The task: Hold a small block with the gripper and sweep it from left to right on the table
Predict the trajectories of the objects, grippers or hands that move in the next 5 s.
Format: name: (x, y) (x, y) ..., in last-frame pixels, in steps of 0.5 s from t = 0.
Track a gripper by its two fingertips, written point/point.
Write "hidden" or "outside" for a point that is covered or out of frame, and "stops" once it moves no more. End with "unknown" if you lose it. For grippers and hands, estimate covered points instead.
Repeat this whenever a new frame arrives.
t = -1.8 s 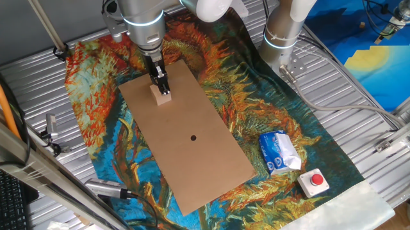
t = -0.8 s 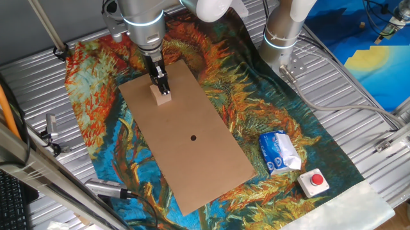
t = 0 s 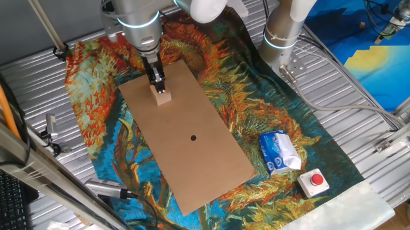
gripper: (161, 93)/(156, 81) (160, 89)/(159, 85) (159, 87)/(159, 87) (159, 83)/(159, 83) (163, 78)/(163, 78) (162, 82)/(162, 82) (158, 85)/(158, 85) stops

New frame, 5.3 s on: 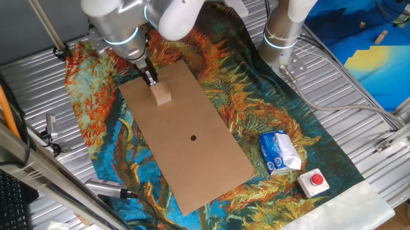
gripper: (155, 85)/(155, 85) (155, 88)/(155, 88) (155, 89)/(155, 89) (155, 89)/(155, 89) (155, 91)/(154, 88) (157, 94)/(152, 83) (158, 97)/(151, 81) (158, 98)/(151, 83) (159, 101)/(152, 85) stops

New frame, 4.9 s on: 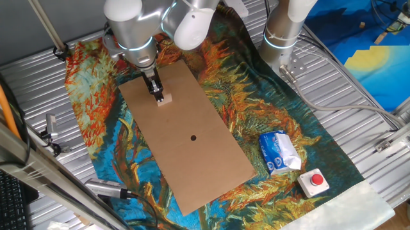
small wooden block: (162, 95) (162, 95) (162, 95) (162, 95) (162, 96) (162, 96) (162, 96) (162, 96) (162, 96) (163, 99) (164, 104)
gripper: (161, 102)/(156, 90) (161, 102)/(156, 91) (161, 102)/(156, 91) (161, 103)/(157, 92) (162, 105)/(156, 90) (163, 105)/(158, 93) (163, 105)/(158, 93) (163, 105)/(158, 93) (163, 105)/(158, 93) (164, 110)/(160, 98) (163, 112)/(160, 100)

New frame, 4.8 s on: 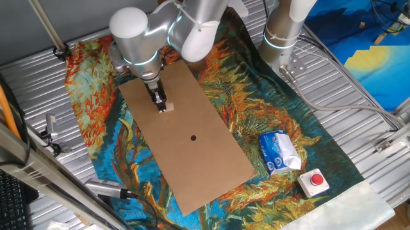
small wooden block: (164, 102) (163, 106) (163, 109) (163, 111) (163, 111) (163, 112) (162, 114) (161, 117) (160, 121) stops
gripper: (164, 111)/(161, 99) (163, 115)/(160, 103) (163, 119)/(160, 106) (163, 119)/(160, 107) (163, 120)/(160, 107) (163, 121)/(160, 108) (162, 123)/(159, 111) (161, 126)/(158, 113) (159, 130)/(157, 117) stops

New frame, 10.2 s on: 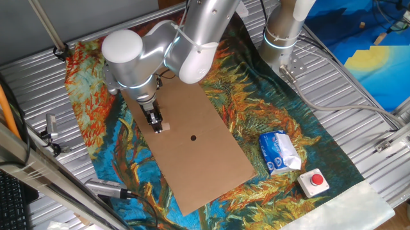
small wooden block: (160, 123) (160, 123) (160, 123) (160, 123) (160, 123) (159, 122) (158, 119) (157, 117) stops
gripper: (160, 131)/(156, 117) (159, 130)/(157, 117) (160, 133)/(155, 115) (160, 133)/(153, 111) (158, 130)/(151, 107) (158, 128)/(152, 108) (157, 123)/(153, 113) (156, 121)/(154, 116) stops

